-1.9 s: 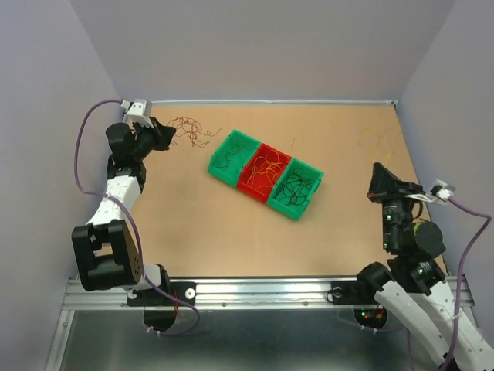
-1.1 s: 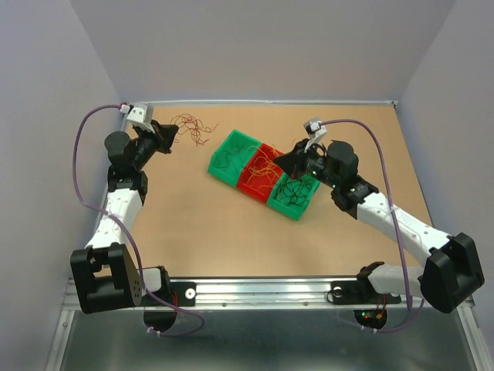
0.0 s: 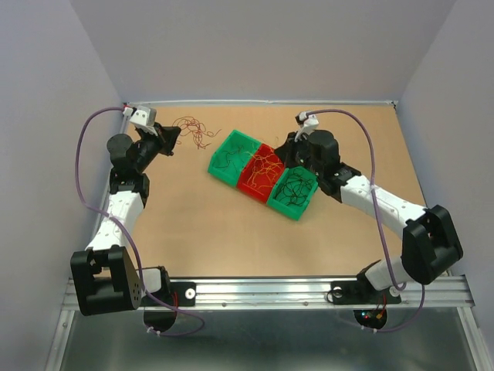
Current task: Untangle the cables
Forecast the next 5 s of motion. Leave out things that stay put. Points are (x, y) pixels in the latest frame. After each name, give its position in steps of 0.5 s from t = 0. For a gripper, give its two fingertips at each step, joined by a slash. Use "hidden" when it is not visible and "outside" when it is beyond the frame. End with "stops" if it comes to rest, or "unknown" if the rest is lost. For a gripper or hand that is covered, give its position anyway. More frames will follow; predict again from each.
tangled red-brown cable: (194, 132) (200, 134) (208, 138) (224, 149) (240, 162) (242, 166) (228, 141) (244, 152) (240, 155) (226, 149) (221, 149)
long yellow cable: (262, 160) (262, 164) (256, 174) (258, 172) (261, 170) stops
robot's left gripper: (179, 128)/(179, 128) (184, 129)/(184, 129) (192, 132)/(192, 132) (208, 141)/(208, 141) (233, 157)/(233, 157) (232, 157)/(232, 157) (161, 131)/(161, 131) (197, 134)/(197, 134) (213, 143)/(213, 143) (205, 138)/(205, 138) (207, 136)/(207, 136)
robot's right gripper: (274, 150)/(274, 150) (275, 162)/(275, 162) (261, 176)/(261, 176) (255, 159)/(271, 154) (246, 168)/(259, 158) (254, 165)/(254, 165) (355, 148)/(355, 148) (333, 156)/(333, 156) (296, 156)/(296, 156) (238, 129)/(238, 129) (232, 156)/(232, 156)

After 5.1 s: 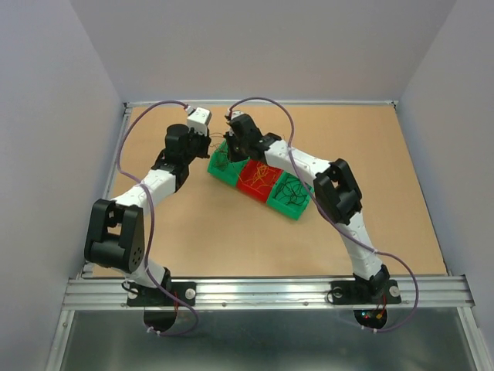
tangled red-brown cable: (222, 150) (230, 153) (238, 157) (237, 162) (239, 162) (239, 162) (239, 162) (238, 162) (237, 161) (235, 159) (240, 160)
short yellow wire piece: (283, 138) (286, 139) (289, 140) (296, 145) (295, 145) (288, 150) (278, 157) hidden hidden hidden (265, 174)
robot's left gripper: (210, 139)/(210, 139) (220, 143)/(220, 143) (239, 143)/(239, 143) (234, 161)/(238, 164) (225, 147)/(239, 156) (230, 150)/(243, 161) (232, 159)/(243, 168) (227, 162)/(238, 170) (224, 157)/(236, 166) (219, 151)/(232, 158) (209, 143)/(227, 153)
robot's right gripper: (229, 157)/(229, 157) (245, 160)/(258, 156) (277, 160)/(293, 159) (294, 157)/(311, 157) (288, 161)/(309, 162) (288, 145)/(299, 146) (276, 152)/(276, 152) (258, 176)/(258, 176) (266, 165)/(266, 165) (263, 171)/(263, 171) (279, 154)/(303, 150)

